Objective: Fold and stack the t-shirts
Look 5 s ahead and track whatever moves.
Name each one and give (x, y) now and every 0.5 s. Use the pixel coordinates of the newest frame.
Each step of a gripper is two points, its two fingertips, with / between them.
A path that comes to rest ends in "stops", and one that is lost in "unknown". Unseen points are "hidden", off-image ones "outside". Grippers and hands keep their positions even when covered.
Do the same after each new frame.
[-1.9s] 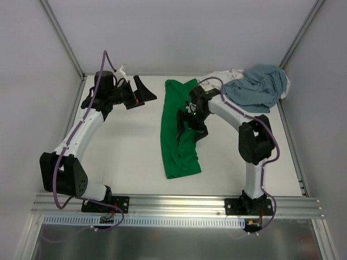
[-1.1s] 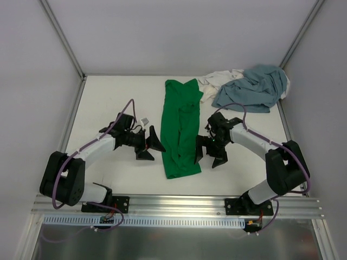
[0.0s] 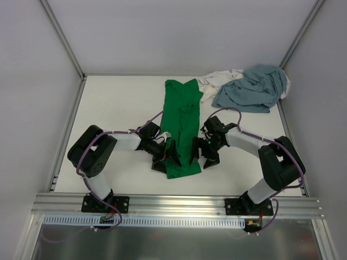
green t-shirt: (181, 128) (181, 128) (181, 128) (181, 128) (181, 127) (181, 127) (181, 128) (181, 131) (180, 133) (179, 135) (178, 137)
robot's left gripper: (169, 172)/(181, 166) (166, 174)/(173, 171) (164, 174)/(173, 171) (168, 172)/(177, 169) (173, 171)/(174, 171) (172, 171)/(173, 171) (172, 171)/(173, 171) (169, 174)/(170, 174) (168, 176)/(168, 176) (161, 177)/(176, 173) (160, 164)/(175, 163)
robot's right gripper: (190, 164)/(203, 167) (188, 163)/(201, 166) (189, 165)/(202, 169) (189, 166)/(202, 169) (189, 166)/(202, 169) (194, 168)/(196, 168) (197, 172)/(198, 172) (201, 177)/(201, 177) (200, 175)/(200, 175) (193, 173)/(208, 176) (190, 164)/(206, 167)

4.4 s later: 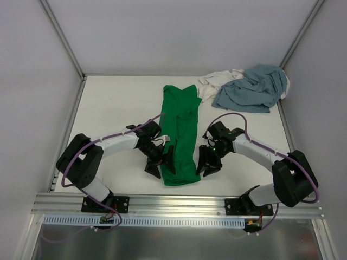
robot's left gripper: (162, 177)/(175, 173) (158, 171)/(174, 169) (167, 129)/(183, 131) (158, 122)/(175, 125) (156, 123)/(173, 126) (152, 122)/(170, 125) (154, 121)/(172, 123) (154, 119)/(171, 121) (156, 120)/(173, 122) (156, 121)/(173, 123) (154, 121)/(171, 124)
robot's right gripper: (196, 174)/(203, 175) (192, 170)/(209, 173) (169, 129)/(184, 131) (174, 140)/(189, 142) (171, 140)/(186, 143) (166, 135)/(181, 139) (176, 140)/(191, 145) (179, 137)/(194, 141) (185, 110)/(204, 107) (178, 131)/(194, 127) (175, 134)/(191, 132)

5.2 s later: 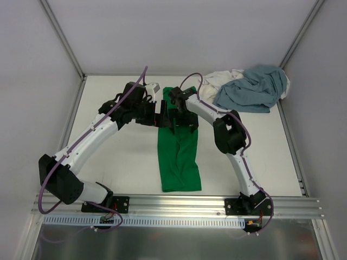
green t-shirt: (179, 139) (179, 137) (179, 137) (180, 138) (181, 138) (181, 138) (180, 137) (180, 136) (181, 132) stops
robot's left gripper: (153, 121)/(170, 124) (153, 122)/(170, 125) (149, 120)/(166, 122) (148, 120)/(165, 121) (149, 119)/(166, 121) (149, 119)/(166, 121) (149, 119)/(165, 120) (147, 118)/(164, 120) (146, 118)/(163, 119) (146, 118)/(162, 119) (152, 123)/(167, 122)
robot's right gripper: (175, 133)/(192, 132) (174, 128)/(190, 129) (173, 124)/(189, 125) (176, 128)/(193, 129) (177, 128)/(194, 127) (174, 134)/(191, 131) (174, 133)/(191, 131) (175, 131)/(191, 130) (175, 124)/(192, 124) (174, 119)/(190, 120) (177, 121)/(195, 121)

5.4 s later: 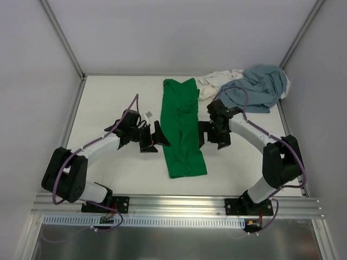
green t-shirt: (182, 128) (182, 128) (182, 128) (182, 128) (182, 128) (182, 128) (183, 129) (183, 128) (183, 124) (183, 122) (183, 119)
robot's left gripper: (158, 150)/(170, 144) (166, 172)/(176, 164) (170, 170)/(182, 164) (170, 173)/(183, 168) (172, 173)/(183, 168) (177, 171)/(177, 171) (176, 170)/(177, 170) (177, 167)/(178, 167) (177, 160)/(178, 160) (172, 153)/(172, 153) (173, 148)/(173, 148)
robot's right gripper: (200, 147)/(217, 147) (198, 160)/(214, 162) (197, 164)/(212, 168) (198, 164)/(212, 170) (191, 160)/(202, 166) (200, 169)/(200, 169) (202, 172)/(202, 172) (202, 169)/(202, 169) (200, 160)/(200, 160) (201, 154)/(201, 154) (200, 151)/(200, 151)

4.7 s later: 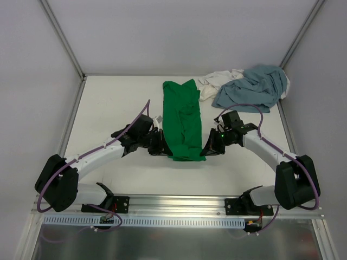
robot's left gripper: (172, 153)/(172, 153) (173, 147)/(173, 147) (173, 145)/(173, 145) (174, 139)/(175, 139) (173, 129)/(173, 129) (156, 121)/(172, 120) (153, 119)/(170, 118) (158, 145)/(172, 144) (158, 147)/(171, 145) (159, 142)/(171, 140) (160, 138)/(172, 136)
robot's right gripper: (201, 155)/(201, 155) (200, 149)/(200, 149) (200, 146)/(200, 146) (200, 140)/(200, 140) (196, 130)/(196, 130) (188, 107)/(197, 112) (203, 102)/(215, 110) (204, 133)/(217, 140) (201, 135)/(213, 143) (196, 138)/(208, 145) (192, 135)/(204, 142)

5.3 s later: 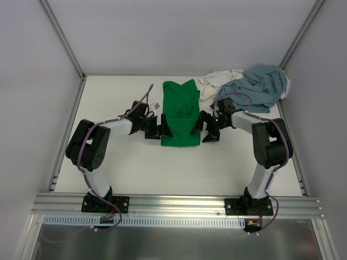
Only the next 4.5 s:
green t-shirt: (181, 114) (181, 114) (181, 115) (181, 115) (182, 122) (180, 132) (179, 137) stops
robot's left gripper: (160, 138)/(172, 136) (162, 138)/(173, 136) (162, 139)/(173, 136) (168, 142)/(169, 142) (167, 145)/(167, 145) (164, 156)/(165, 156) (166, 164)/(166, 164) (166, 164)/(167, 164) (167, 163)/(167, 163) (168, 161)/(168, 161)
robot's right gripper: (191, 134)/(202, 141) (191, 133)/(200, 140) (191, 135)/(197, 139) (194, 138)/(194, 138) (194, 145)/(195, 146) (195, 158)/(195, 158) (190, 160)/(201, 167) (190, 162)/(203, 170) (188, 164)/(200, 172) (188, 168)/(191, 170)

